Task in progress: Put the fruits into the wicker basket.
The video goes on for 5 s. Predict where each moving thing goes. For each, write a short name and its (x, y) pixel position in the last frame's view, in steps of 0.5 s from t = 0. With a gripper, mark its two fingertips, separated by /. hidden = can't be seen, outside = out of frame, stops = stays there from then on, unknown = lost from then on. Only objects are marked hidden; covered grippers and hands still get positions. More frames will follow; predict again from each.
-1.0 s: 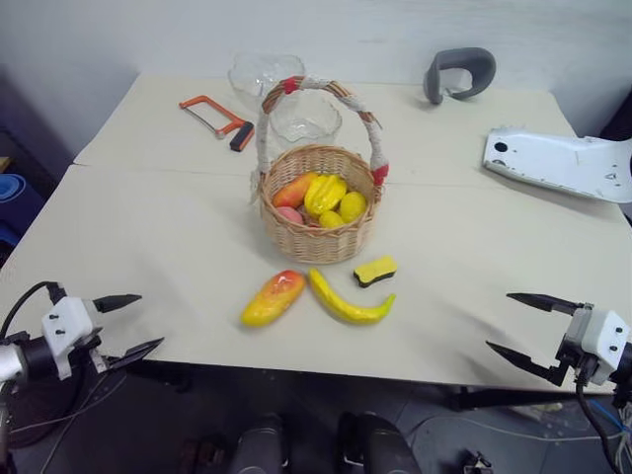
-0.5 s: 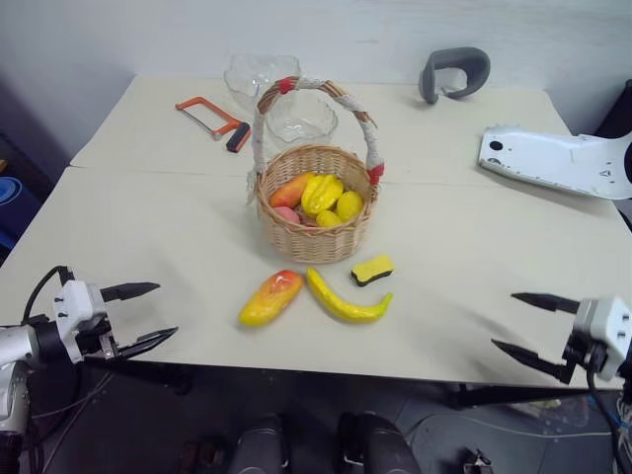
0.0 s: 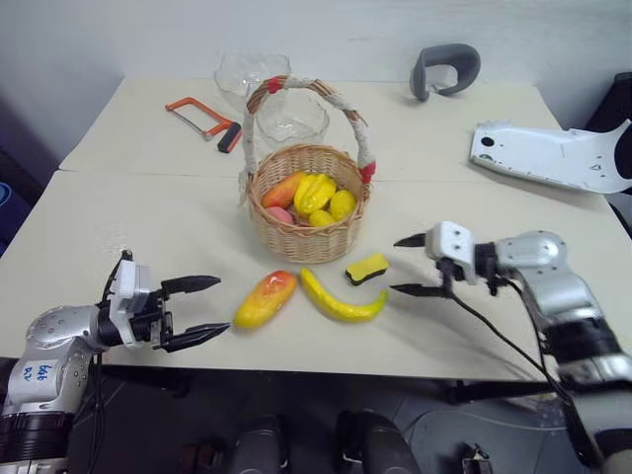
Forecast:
yellow and black sponge: (367, 269) (366, 271) (472, 238) (555, 246) (543, 259) (546, 263) (546, 263) (550, 265) (560, 270) (550, 264) (544, 261)
red and yellow mango: (266, 299) (266, 299) (271, 298) (261, 300) (262, 300) (265, 299) (266, 300) (264, 276) (257, 209) (310, 191) (313, 203)
wicker basket: (308, 193) (308, 193) (316, 193) (300, 193) (303, 192) (307, 192) (307, 192) (312, 191) (324, 190) (313, 190) (306, 191)
left gripper: (221, 279)/(231, 324) (232, 285)/(241, 332) (259, 279)/(266, 333) (290, 267)/(293, 323) (200, 253)/(215, 296) (141, 265)/(164, 294) (230, 275)/(248, 300) (254, 258)/(271, 281) (253, 196)/(260, 217) (267, 171)/(281, 195) (207, 213)/(217, 260)
right gripper: (393, 244)/(389, 286) (354, 261)/(346, 279) (470, 229)/(458, 248) (556, 236)/(540, 251) (498, 226)/(470, 269) (386, 256)/(371, 313) (390, 248)/(373, 300) (398, 258)/(381, 308) (432, 263)/(409, 309) (480, 257)/(445, 298) (470, 287)/(439, 334)

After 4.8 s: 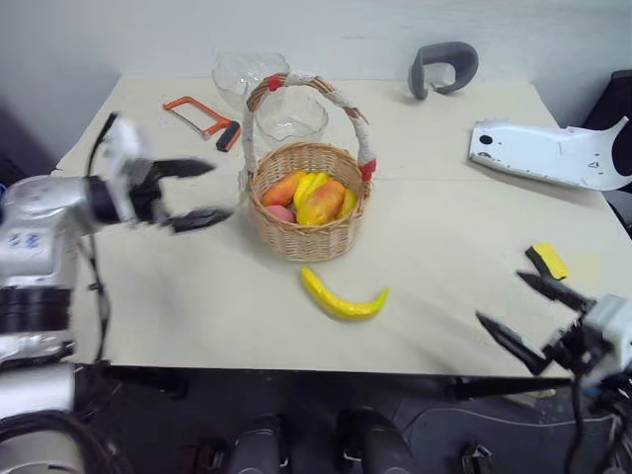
yellow and black sponge: (547, 263) (538, 258) (538, 258) (533, 255) (536, 257) (546, 263) hidden (542, 258) (538, 256) (538, 255) (543, 258)
red and yellow mango: (321, 204) (302, 200) (302, 200) (298, 200) (299, 200) (310, 199) (295, 196) (311, 201) (389, 189) (436, 197) (436, 210)
yellow banana: (342, 301) (337, 300) (335, 308) (311, 253) (286, 197) (276, 205) (262, 203) (274, 206) (350, 179) (397, 180) (398, 194)
wicker basket: (309, 191) (300, 192) (300, 192) (296, 192) (297, 191) (308, 190) (291, 190) (307, 194) (391, 177) (439, 184) (439, 199)
left gripper: (216, 166)/(234, 211) (193, 282)/(192, 333) (210, 293)/(210, 349) (199, 263)/(213, 313) (185, 239)/(212, 276) (179, 211)/(210, 250) (200, 213)/(221, 255) (225, 218)/(244, 260) (259, 217)/(272, 259) (275, 221)/(282, 264) (259, 235)/(266, 278)
right gripper: (515, 272)/(475, 313) (402, 311)/(386, 364) (361, 315)/(350, 344) (326, 265)/(313, 288) (293, 197)/(276, 214) (307, 211)/(292, 259) (385, 160)/(366, 196) (367, 175)/(358, 192) (442, 174)/(434, 181) (507, 185)/(478, 198) (543, 207)/(496, 231)

